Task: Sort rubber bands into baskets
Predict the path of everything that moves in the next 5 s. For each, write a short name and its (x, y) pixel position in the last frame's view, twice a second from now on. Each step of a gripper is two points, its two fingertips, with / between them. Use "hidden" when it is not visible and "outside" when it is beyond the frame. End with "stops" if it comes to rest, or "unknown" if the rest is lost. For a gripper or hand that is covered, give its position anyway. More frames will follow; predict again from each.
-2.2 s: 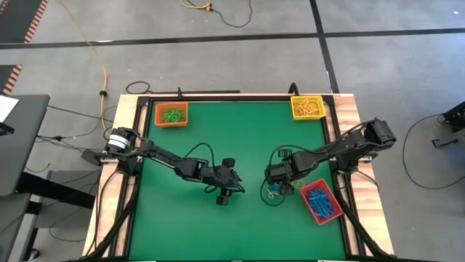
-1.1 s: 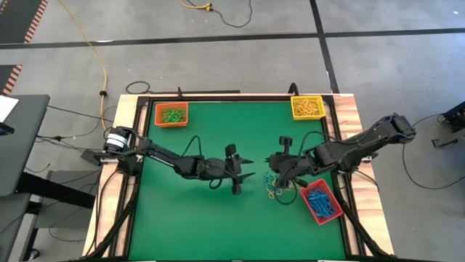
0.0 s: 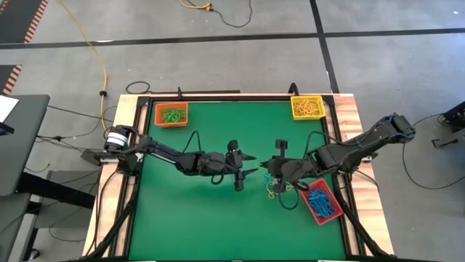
green rubber band: (256, 164) (257, 164) (258, 164) hidden hidden hidden hidden (171, 117) stops
robot's left gripper: (256, 159)/(258, 168) (257, 164)/(257, 165) (251, 161)/(251, 161) (222, 129)/(222, 129) (192, 109)/(192, 109) (173, 109)/(173, 109) (170, 111)/(174, 115) (189, 118)/(193, 123) (218, 133)/(220, 140) (231, 156)/(232, 163) (236, 164)/(236, 171)
robot's right gripper: (261, 165)/(261, 164) (261, 165)/(261, 165) (263, 163)/(264, 160) (262, 162)/(265, 150) (263, 164)/(266, 152) (264, 164)/(267, 153) (263, 165)/(266, 154) (265, 170)/(267, 159) (269, 175)/(271, 165) (268, 180)/(271, 171) (268, 183)/(271, 174)

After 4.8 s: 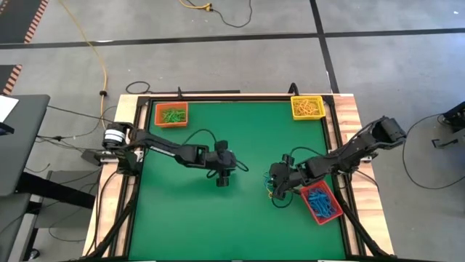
green rubber band: (270, 178) (269, 178) (268, 180) (263, 183) (260, 186) (261, 185) (262, 185) (262, 185) (259, 185) stops
blue rubber band: (271, 184) (271, 184) (271, 184) hidden hidden hidden (270, 184) (270, 184) (263, 182) stops
robot's left gripper: (234, 162)/(234, 169) (238, 166)/(238, 173) (239, 169)/(238, 177) stops
robot's right gripper: (268, 182)/(271, 174) (268, 183)/(271, 175) (268, 182)/(269, 178) (265, 180)/(265, 180) (259, 181)/(260, 181) (266, 182)/(266, 177) (267, 183)/(269, 175) (268, 183)/(269, 181) (264, 181)/(264, 180) (262, 169)/(262, 168) (267, 172)/(267, 172)

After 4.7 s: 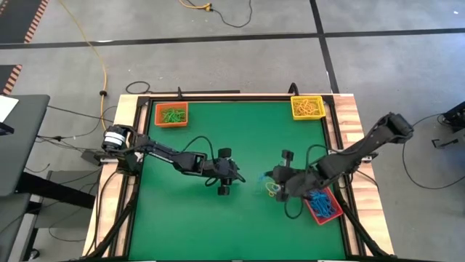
blue rubber band: (262, 178) (262, 184) (262, 187) (262, 187) (284, 187) (310, 198) (315, 203) stops
robot's left gripper: (239, 170)/(239, 177) (240, 170)/(240, 177) (241, 169)/(241, 177) (240, 170)/(240, 177) (240, 170)/(240, 177) (240, 170)/(240, 177) (241, 170)/(240, 177) (241, 171)/(241, 178) (241, 171)/(241, 178) (245, 184)/(243, 191) (248, 188)/(247, 196)
robot's right gripper: (266, 175)/(266, 175) (270, 175)/(270, 175) (263, 191)/(265, 182) (263, 186)/(263, 185) (271, 181)/(271, 181) (316, 187)/(316, 187) (323, 198)/(323, 197) (321, 198)/(322, 194) (318, 194)/(323, 185) (284, 174)/(288, 164) (279, 159)/(285, 151)

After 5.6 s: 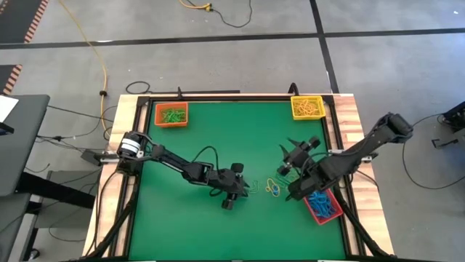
green rubber band: (254, 187) (254, 187) (254, 187) (254, 187) (253, 187) (252, 186) (251, 183) hidden hidden hidden (175, 115)
robot's left gripper: (249, 188)/(247, 195) (251, 189)/(249, 196) (256, 188)/(255, 195) (253, 190)/(251, 198) (251, 187)/(249, 194) (250, 192)/(250, 192) (241, 170)/(241, 170) (211, 134)/(211, 134) (185, 118)/(185, 118) (169, 121)/(169, 121) (167, 116)/(171, 120)

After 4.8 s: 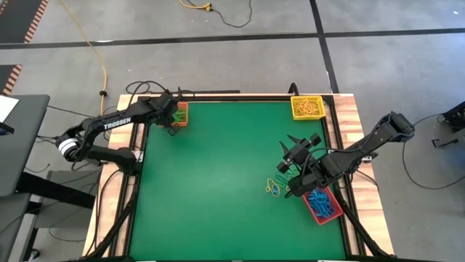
robot's left gripper: (168, 117)/(170, 119) (168, 112)/(174, 117) (191, 125)/(195, 131) (207, 150)/(208, 157) (214, 163)/(214, 171) (218, 165)/(218, 173) (218, 165)/(218, 173) (218, 164)/(218, 172) (219, 162)/(219, 170) (224, 160)/(224, 168) (223, 160)/(223, 168)
robot's right gripper: (280, 141)/(287, 134) (280, 141)/(287, 134) (276, 149)/(282, 142) (281, 159)/(286, 152) (285, 161)/(289, 153) (291, 169)/(294, 162) (288, 173)/(292, 166) (287, 174)/(288, 172) (277, 170)/(277, 170) (271, 171)/(272, 170) (279, 178)/(282, 170)

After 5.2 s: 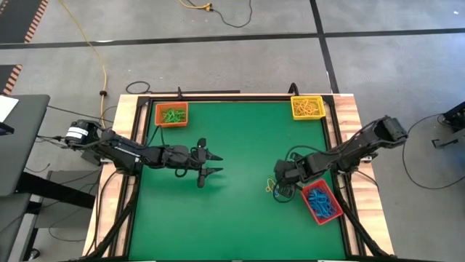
green rubber band: hidden hidden (266, 177) (258, 176) (256, 176) (256, 176) (256, 176) (255, 173) hidden hidden hidden
blue rubber band: (275, 190) (271, 184) (268, 179) (258, 175) (256, 175) (257, 175) (257, 175) (259, 176) (258, 180) (257, 187) (255, 194)
robot's left gripper: (223, 160)/(223, 169) (223, 160)/(223, 169) (224, 159)/(224, 167) (231, 160)/(231, 169) (250, 164)/(249, 175) (257, 170)/(256, 179) (254, 171)/(253, 179) (251, 170)/(251, 170) (244, 157)/(244, 157) (222, 143)/(222, 143) (188, 120)/(188, 120)
robot's right gripper: (280, 181)/(283, 173) (282, 176)/(282, 174) (273, 172)/(273, 172) (258, 176)/(258, 175) (256, 177)/(256, 177) (256, 177)/(256, 176) (256, 177)/(256, 176) (259, 177)/(259, 176) (260, 181)/(261, 171) (260, 178)/(261, 167) (259, 175)/(261, 165)

